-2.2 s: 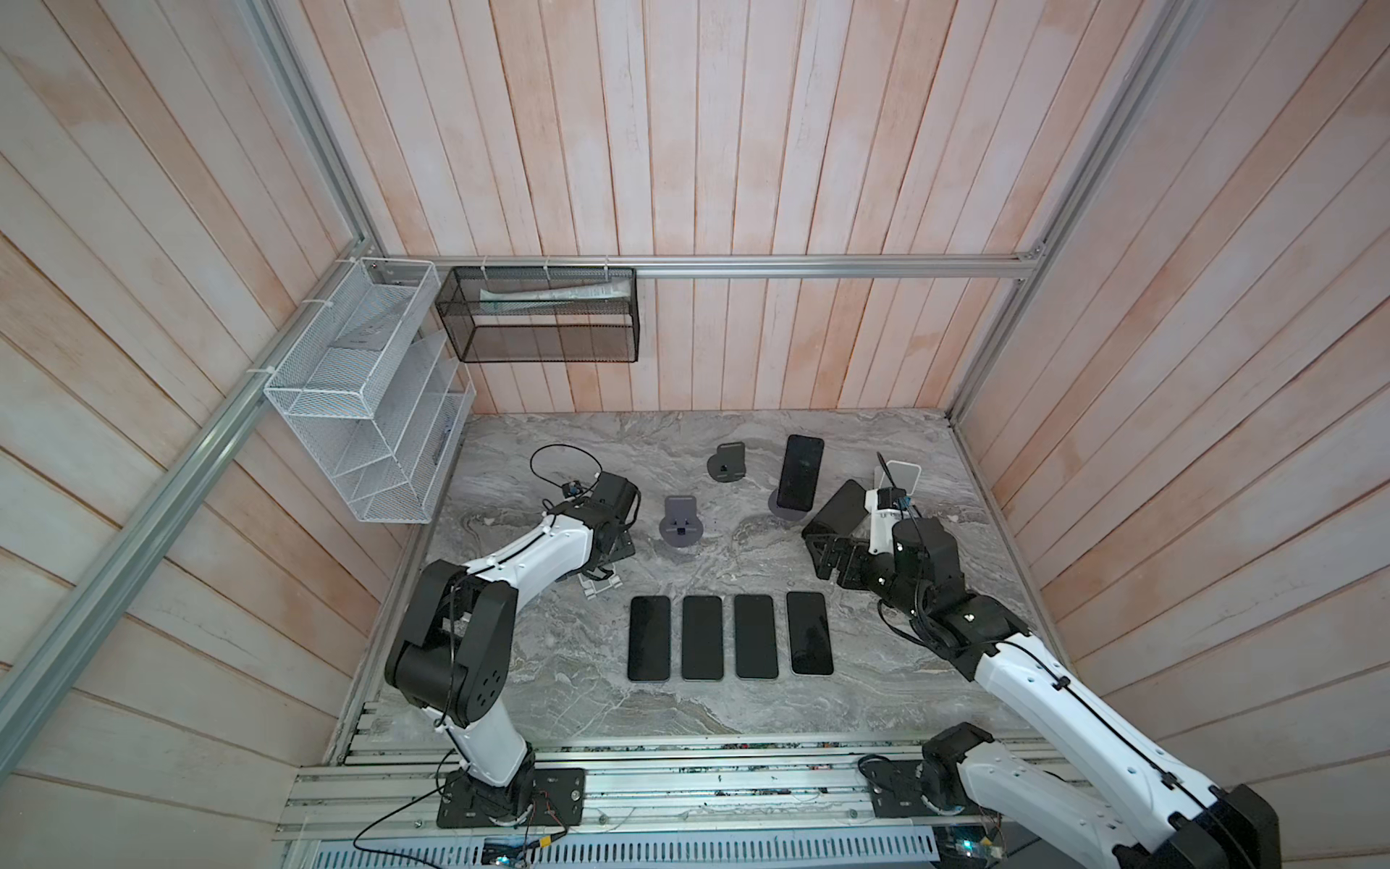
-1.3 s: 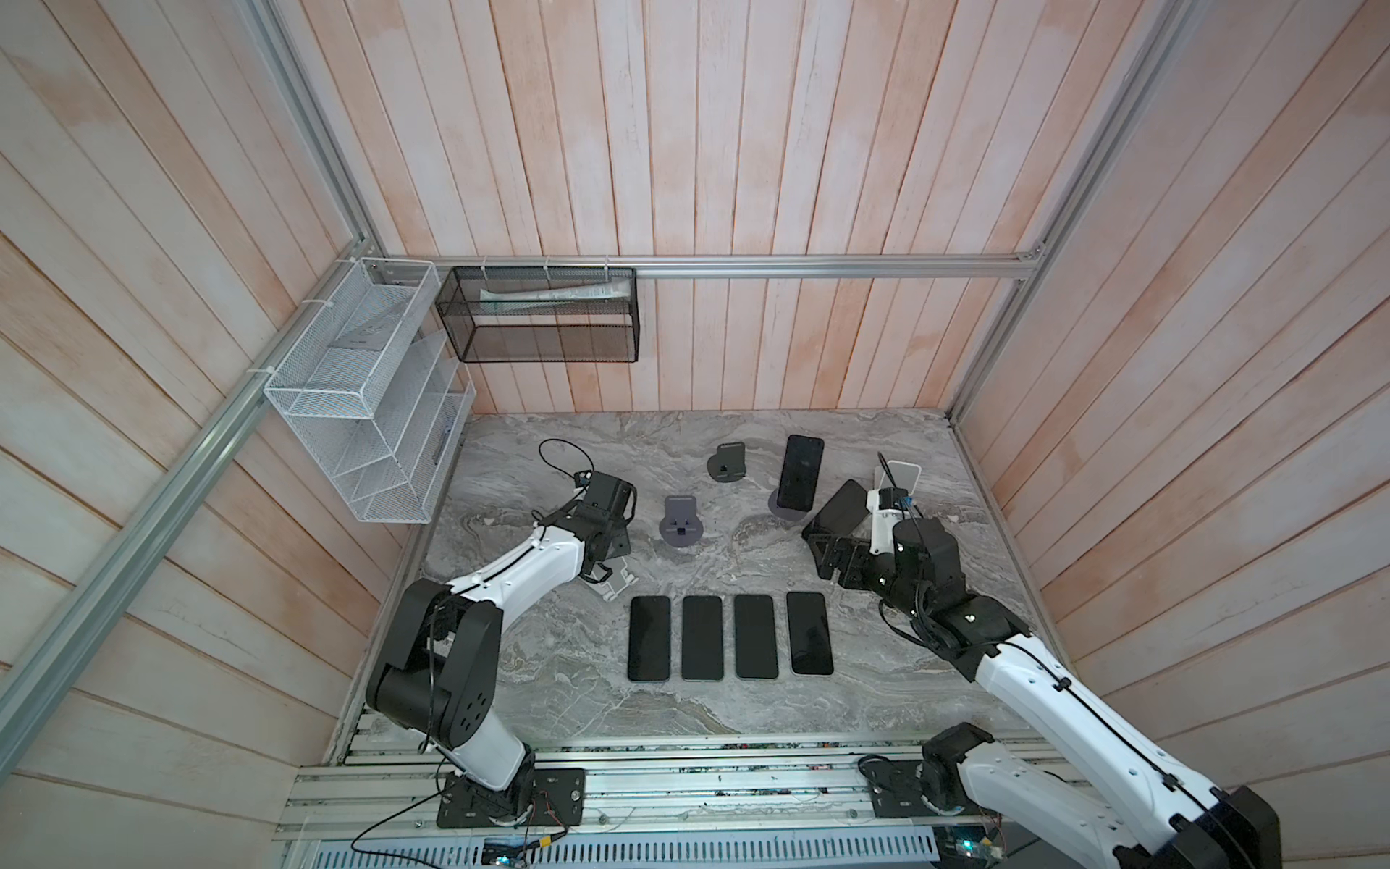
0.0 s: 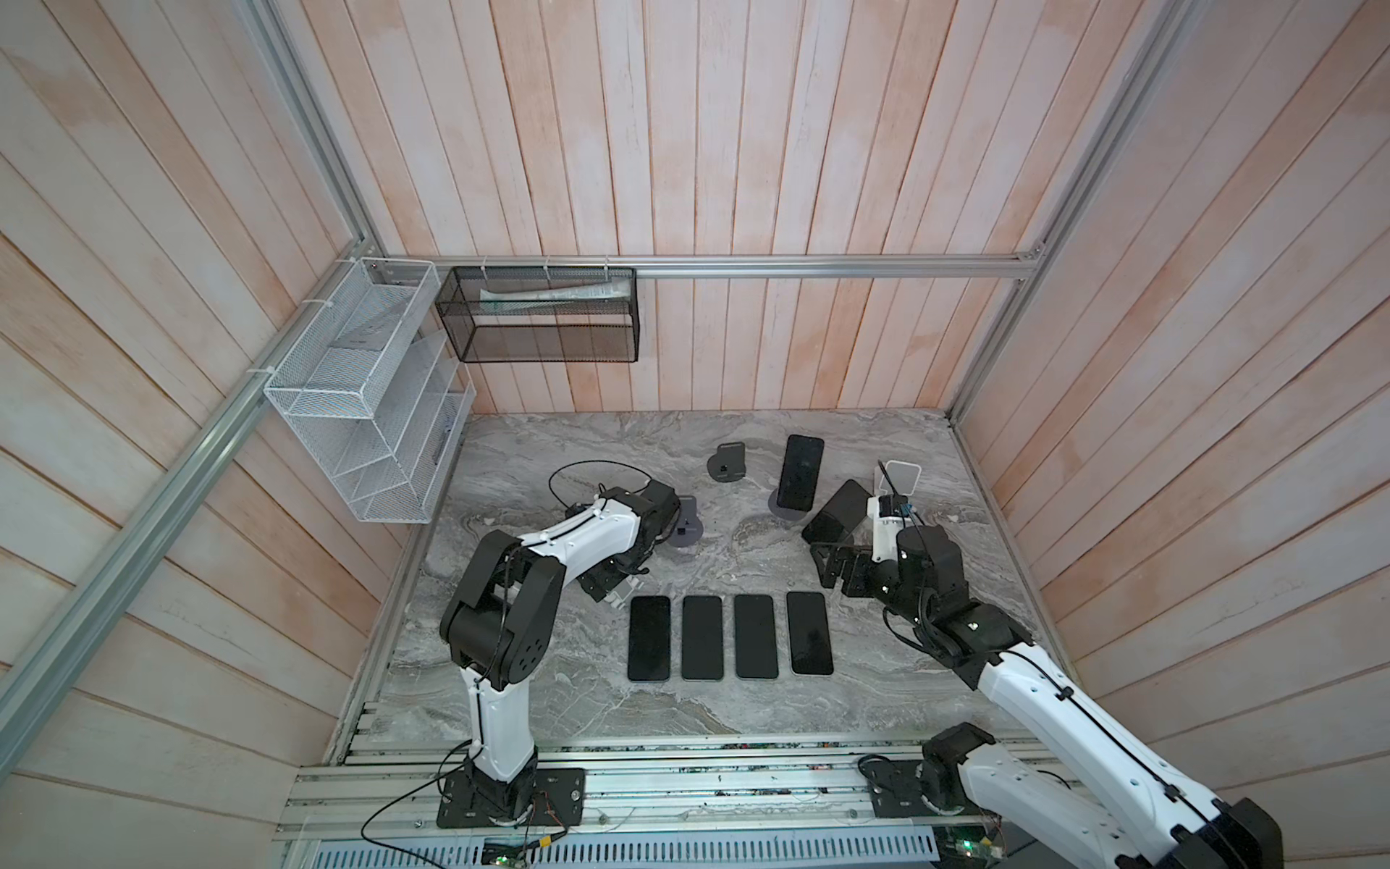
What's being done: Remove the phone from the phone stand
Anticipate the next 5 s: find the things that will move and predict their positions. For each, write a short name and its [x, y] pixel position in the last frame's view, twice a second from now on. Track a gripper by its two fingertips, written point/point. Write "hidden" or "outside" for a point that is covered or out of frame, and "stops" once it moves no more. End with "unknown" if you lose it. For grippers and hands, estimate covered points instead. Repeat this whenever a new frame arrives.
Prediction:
white phone stand: [612, 578] [610, 576] [624, 529] [632, 512] stops
left gripper: [595, 595]/[630, 571] [593, 589]/[628, 567] [611, 528]/[642, 525] [621, 510]/[651, 509] [621, 506]/[658, 506] [631, 466]/[653, 486] [629, 440]/[639, 474] [599, 436]/[616, 457] stops
right gripper: [814, 545]/[823, 582] [814, 545]/[823, 582] [822, 543]/[831, 580] [833, 549]/[842, 586] [846, 533]/[847, 568] [865, 534]/[863, 564] [852, 537]/[852, 561] [792, 529]/[792, 552] [790, 534]/[790, 560] stops

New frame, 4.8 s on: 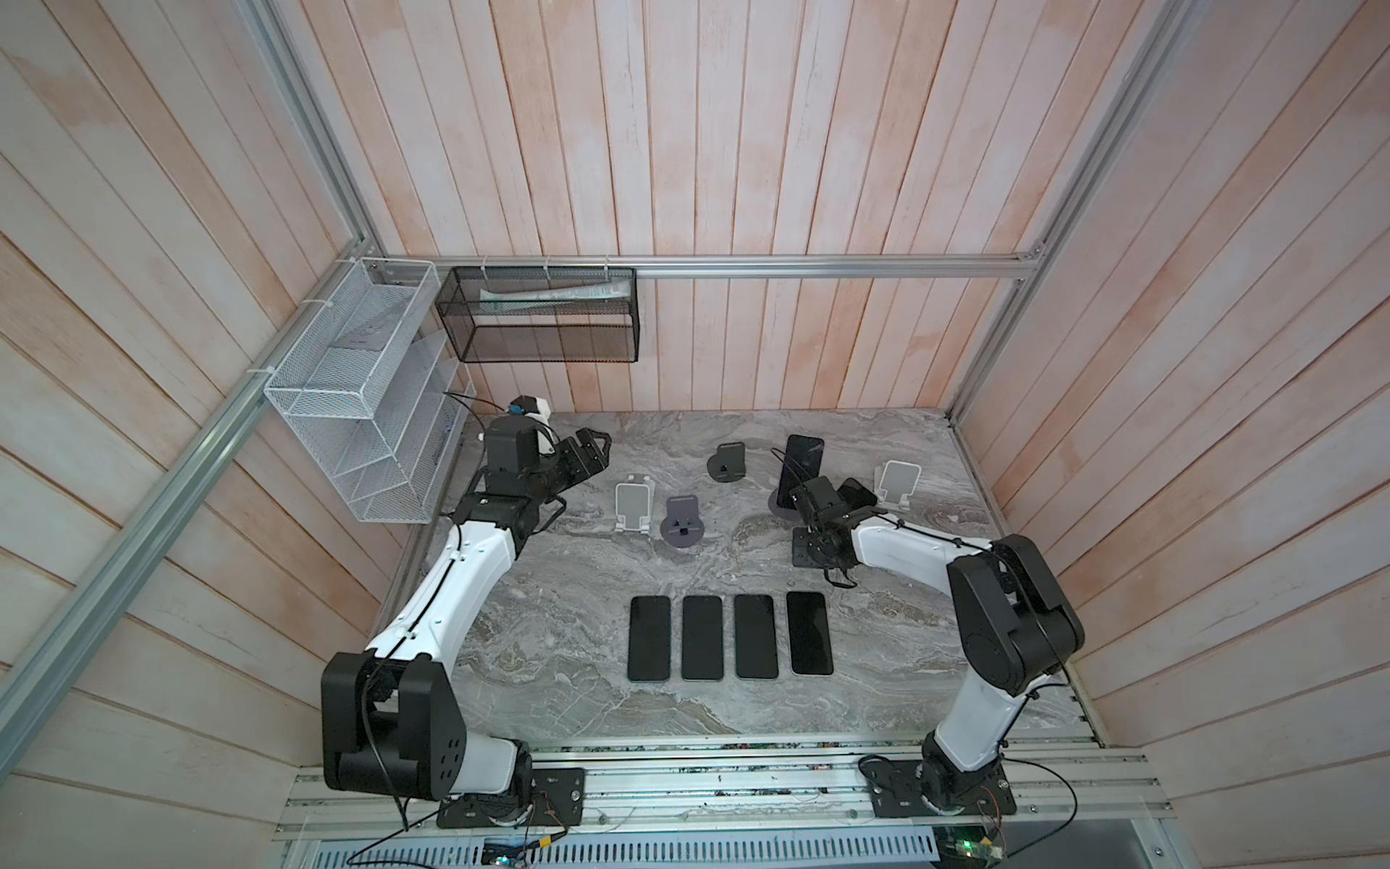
right gripper: [795, 539]/[795, 565] [804, 539]/[804, 565] [812, 537]/[810, 561] [826, 510]/[843, 527] [830, 492]/[858, 507] [830, 481]/[863, 496] stops

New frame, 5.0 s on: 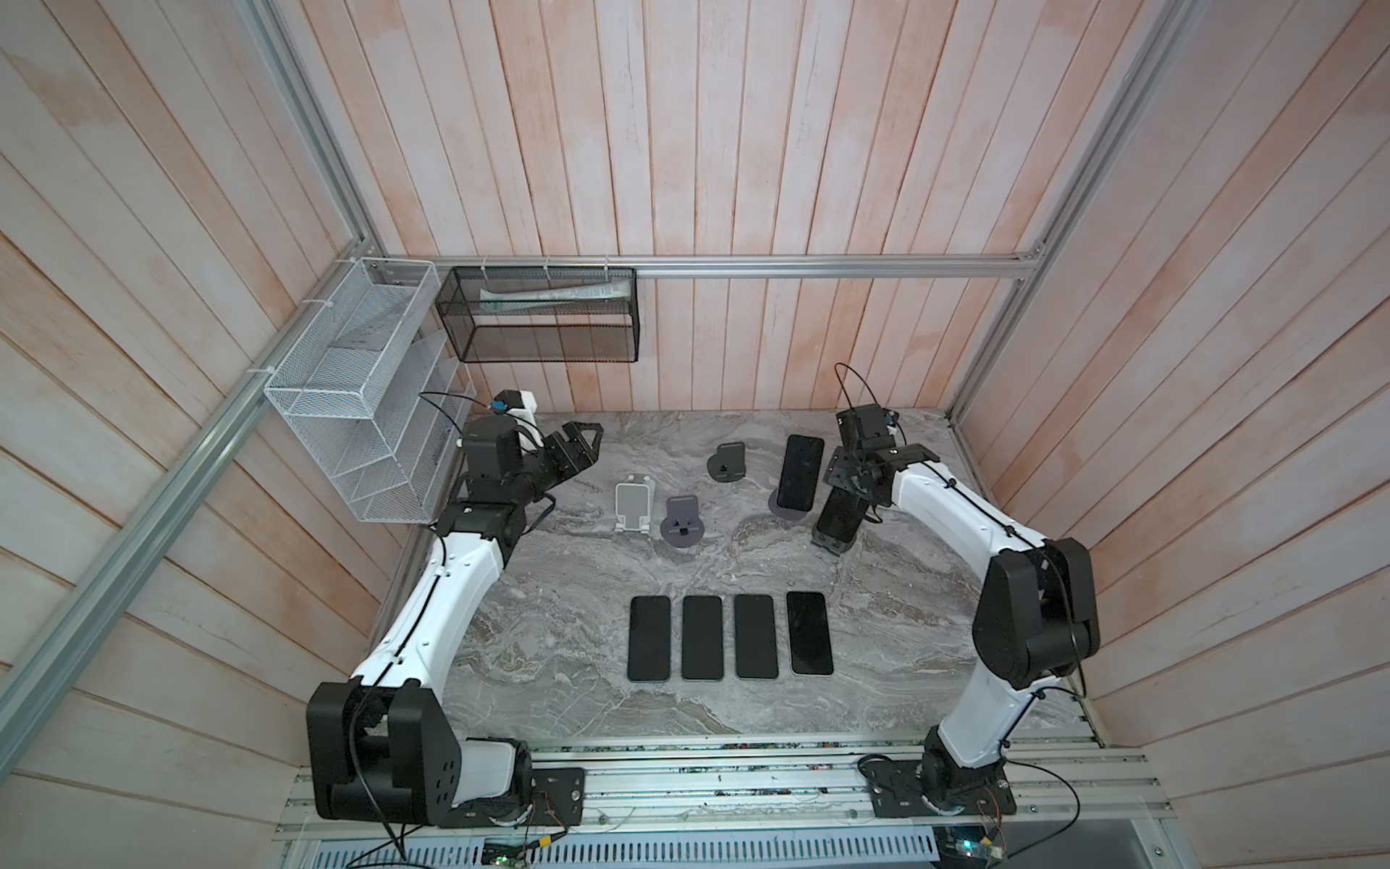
black smartphone: [843, 513] [843, 516] [843, 517] [844, 514] [856, 517] [863, 564] [862, 596] [859, 624] [861, 637] stops
right gripper: [830, 480]/[867, 493] [828, 487]/[867, 500] [827, 489]/[867, 502] [829, 486]/[868, 499] [838, 493]/[877, 506] [844, 538]/[887, 550] [841, 566]/[885, 573] [835, 589]/[880, 592] [834, 600]/[882, 602] stops

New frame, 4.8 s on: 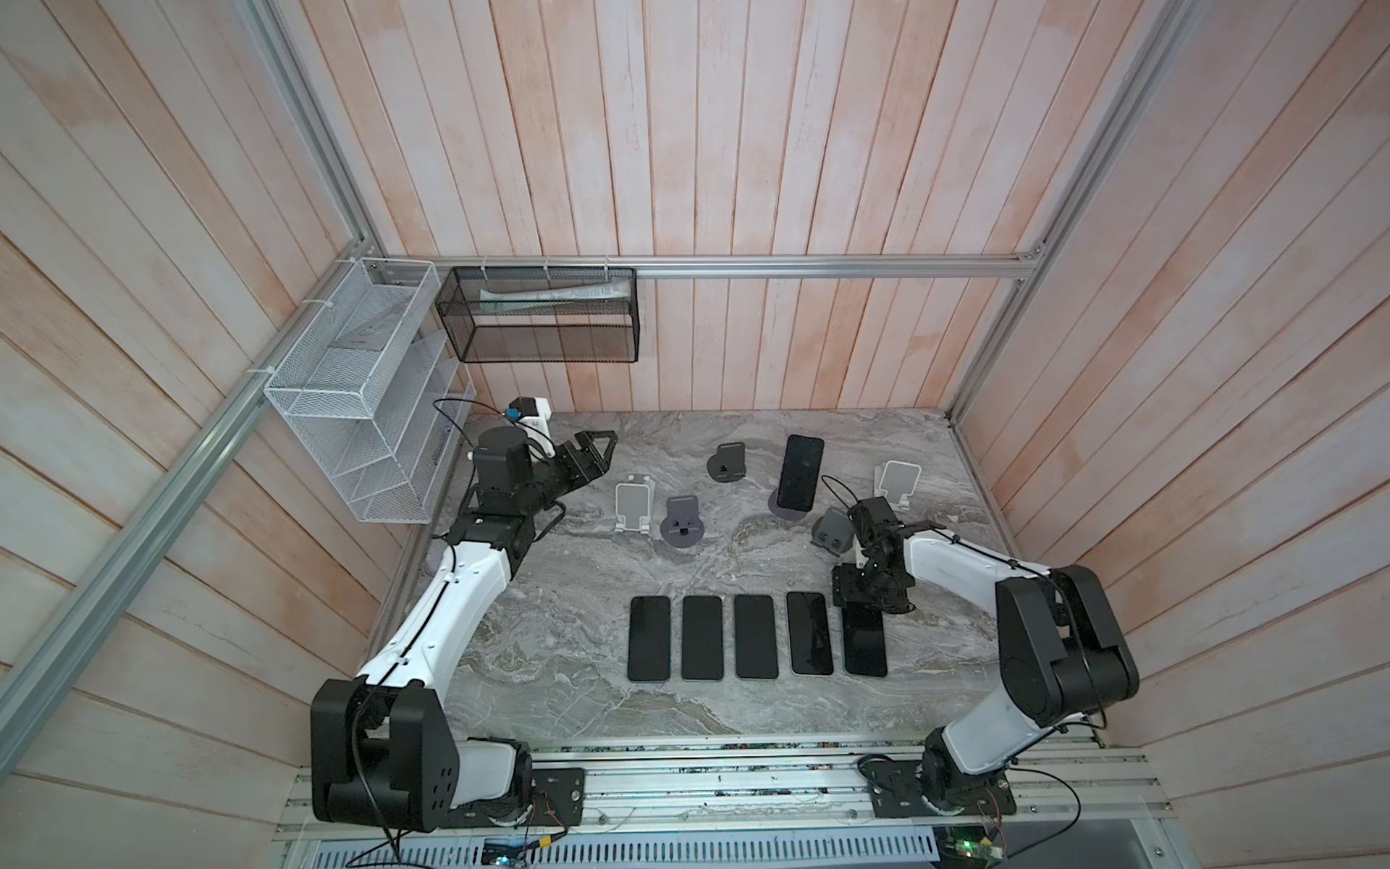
left gripper: [586, 430]/[617, 437] [580, 430]/[608, 437] [577, 428]/[605, 434] [574, 427]/[603, 431] [602, 422]/[630, 426] [649, 416]/[677, 420] [696, 410]/[725, 414] [744, 405]/[769, 406] [782, 418]/[801, 416] [798, 431]/[818, 429] [746, 433]/[769, 431]
right gripper: [836, 602]/[886, 604] [834, 593]/[886, 597] [830, 542]/[859, 558] [827, 492]/[832, 518] [829, 481]/[827, 513] [835, 498]/[837, 530] [841, 514]/[847, 548] [855, 510]/[863, 547] [861, 508]/[869, 547] [870, 502]/[874, 540] [844, 482]/[844, 514]

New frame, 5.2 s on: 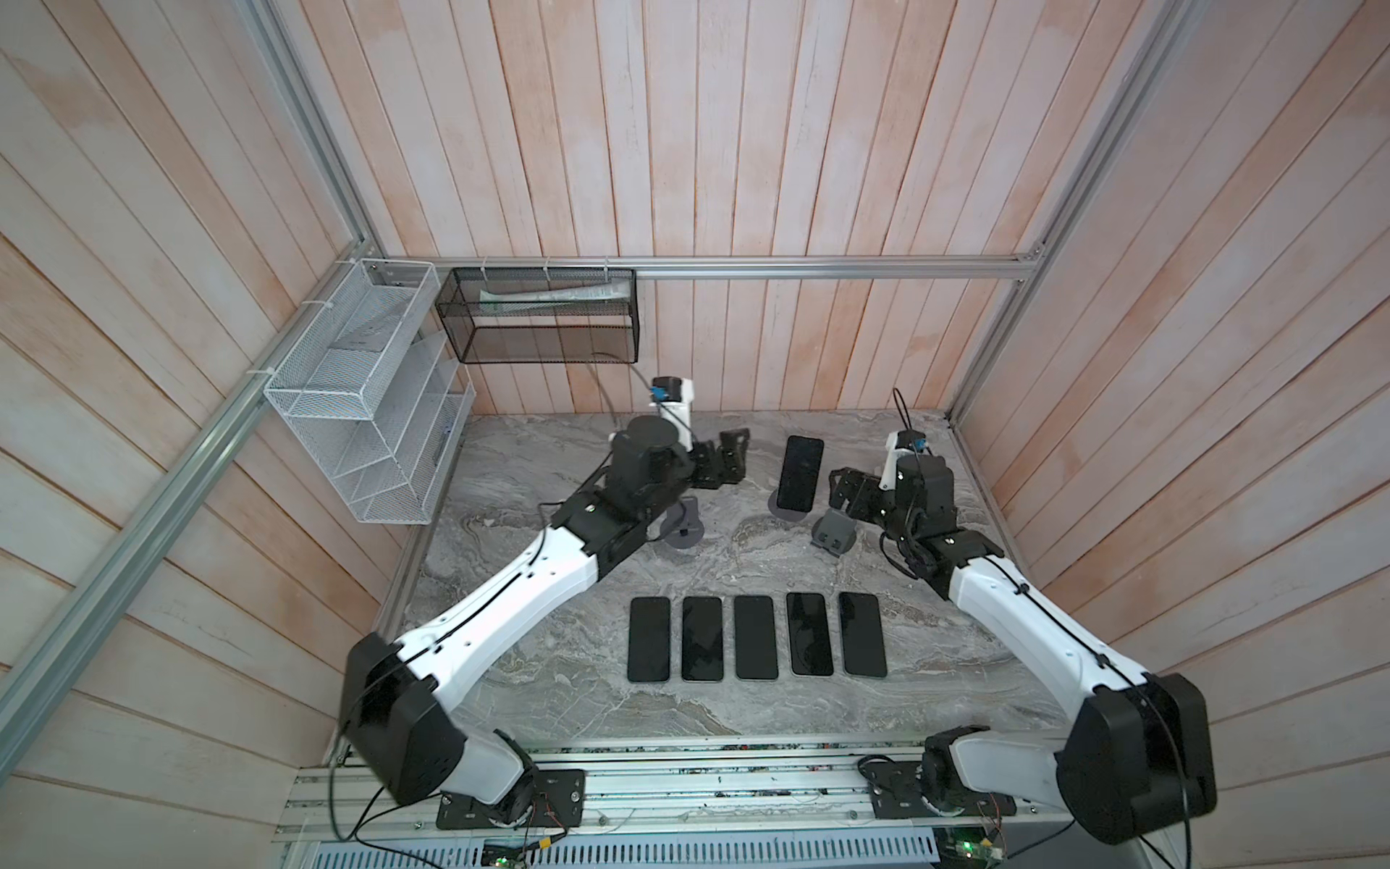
black smartphone: [799, 471] [799, 471] [799, 471] [799, 471] [799, 471] [799, 473] [797, 476] [797, 476] [793, 471] [754, 496] [743, 519]
left gripper: [725, 434]/[749, 432] [632, 506]/[662, 500] [619, 524]/[652, 515] [612, 520]/[645, 510] [612, 521]/[647, 511] [612, 521]/[647, 511] [612, 521]/[647, 511] [615, 513]/[647, 504] [615, 515]/[649, 506] stops
right gripper: [834, 474]/[832, 504] [817, 419]/[808, 452] [786, 441]/[819, 450] [778, 443]/[817, 451] [773, 445]/[817, 454] [777, 449]/[817, 458] [778, 454]/[817, 463] [778, 456]/[817, 465] [773, 454]/[812, 463] [732, 481]/[772, 485] [722, 501]/[762, 504]

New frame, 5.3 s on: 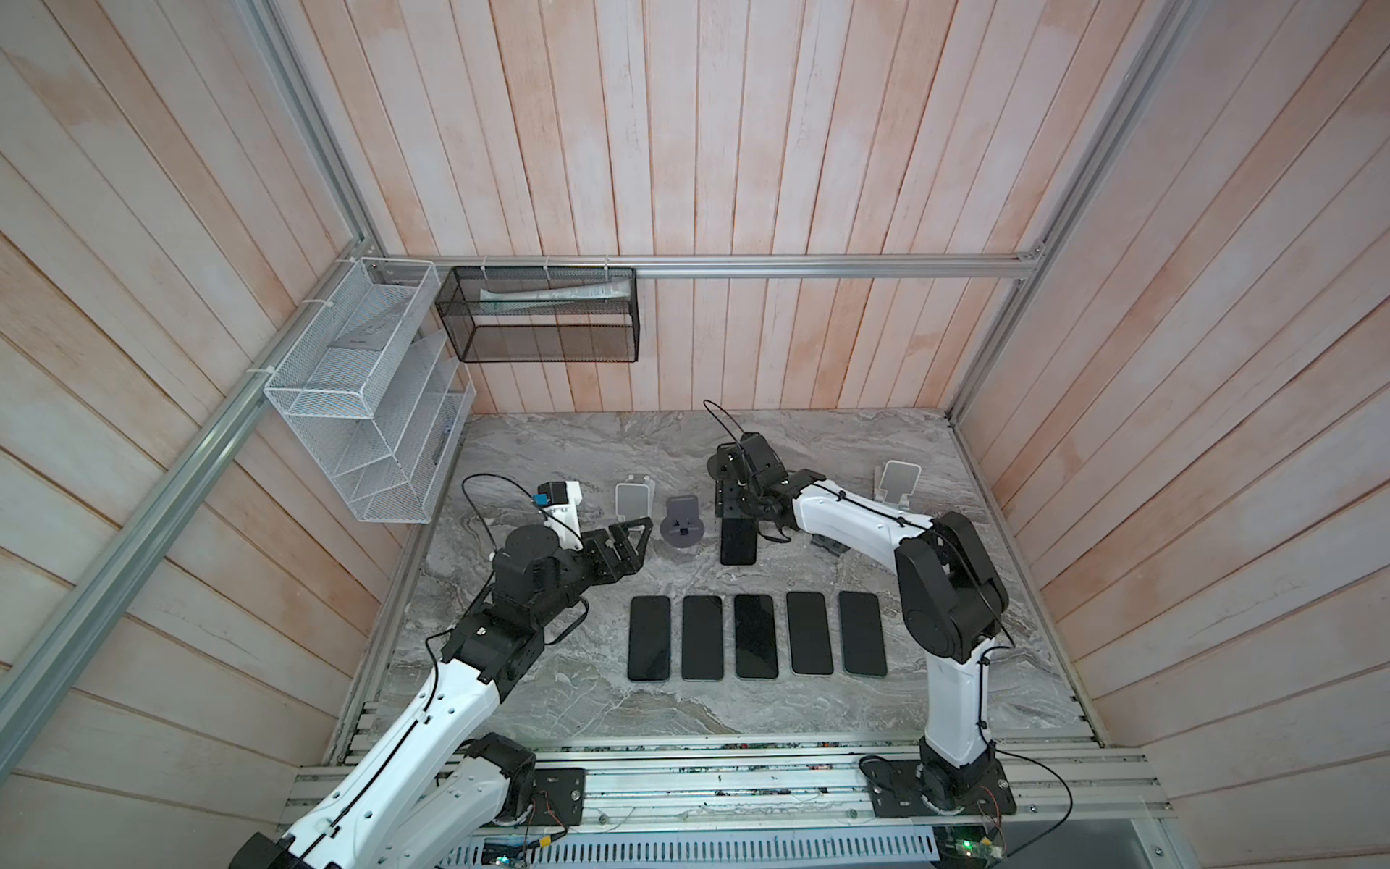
left gripper: [617, 526]/[652, 519] [617, 528]/[652, 521] [619, 530]/[654, 524] [620, 530]/[655, 525] [622, 534]/[657, 530] [624, 541]/[659, 539] [621, 542]/[654, 541] [596, 532]/[631, 526] [560, 533]/[603, 528] [527, 545]/[581, 542] [506, 547]/[567, 537]
right gripper: [717, 513]/[758, 515] [715, 517]/[758, 521] [717, 530]/[762, 532] [715, 530]/[761, 532] [714, 532]/[761, 534] [711, 534]/[762, 537] [709, 536]/[761, 538] [734, 495]/[760, 517] [815, 474]/[840, 496] [910, 493]/[957, 496] [951, 495]/[999, 498]

